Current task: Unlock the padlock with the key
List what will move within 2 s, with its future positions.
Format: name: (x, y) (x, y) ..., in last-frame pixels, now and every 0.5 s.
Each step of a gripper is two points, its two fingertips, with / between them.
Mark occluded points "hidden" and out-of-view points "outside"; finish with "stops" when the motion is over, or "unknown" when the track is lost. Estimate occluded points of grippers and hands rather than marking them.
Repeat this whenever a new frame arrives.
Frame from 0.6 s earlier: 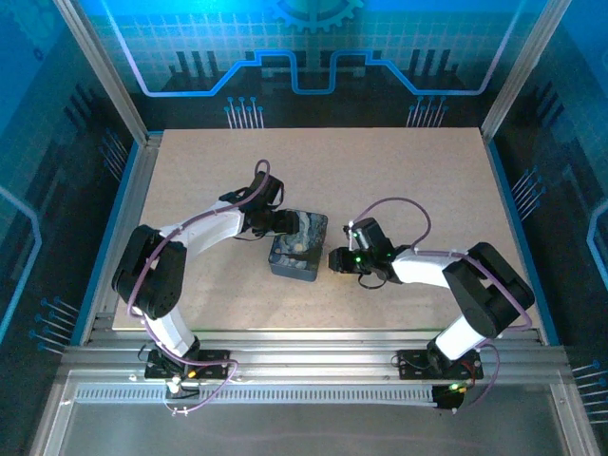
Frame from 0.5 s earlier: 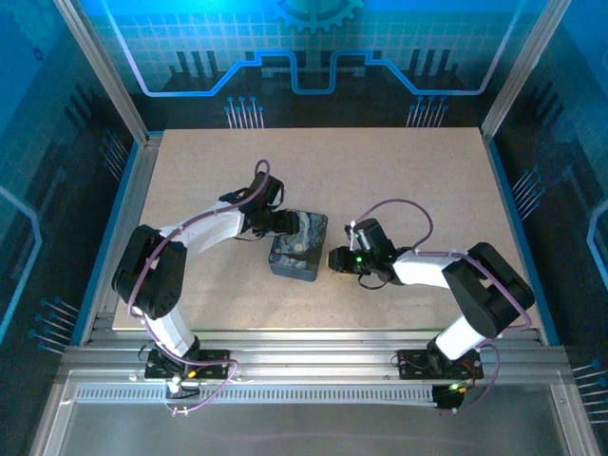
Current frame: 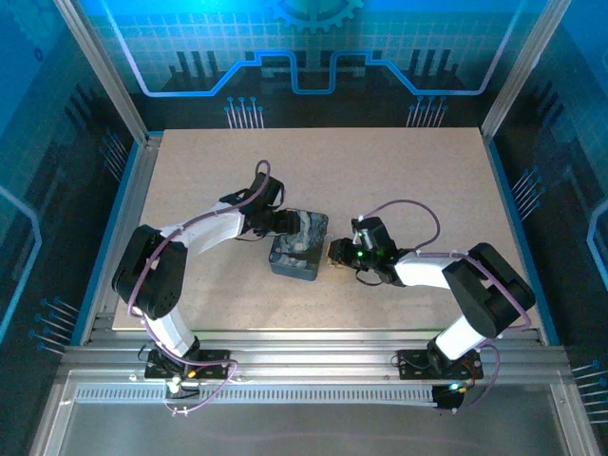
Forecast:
robot's left gripper: (276, 229)/(295, 228) (270, 228)/(292, 226) (229, 204)/(262, 202) (195, 220)/(227, 218) (196, 214)/(227, 213)
robot's right gripper: (330, 249)/(336, 251) (352, 243)/(369, 249) (388, 218)/(421, 220) (409, 225)/(442, 227) (397, 217)/(430, 215)

